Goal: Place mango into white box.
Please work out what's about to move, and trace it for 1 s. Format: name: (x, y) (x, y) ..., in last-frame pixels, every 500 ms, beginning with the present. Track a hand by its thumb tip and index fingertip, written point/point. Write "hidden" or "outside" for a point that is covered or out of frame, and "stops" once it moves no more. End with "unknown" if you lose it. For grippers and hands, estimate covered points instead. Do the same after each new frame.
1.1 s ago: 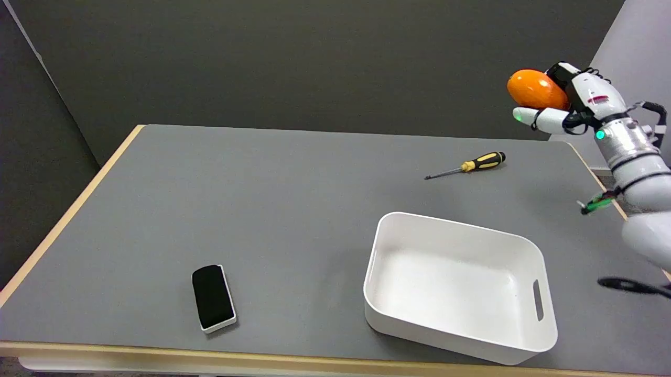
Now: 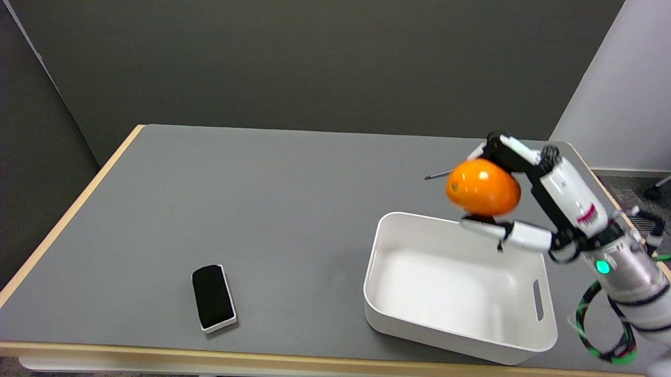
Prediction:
orange mango: (483, 187) (493, 218) (478, 265)
white robot hand: (462, 223)/(471, 158) (475, 253)/(473, 173) (484, 249)/(477, 159)

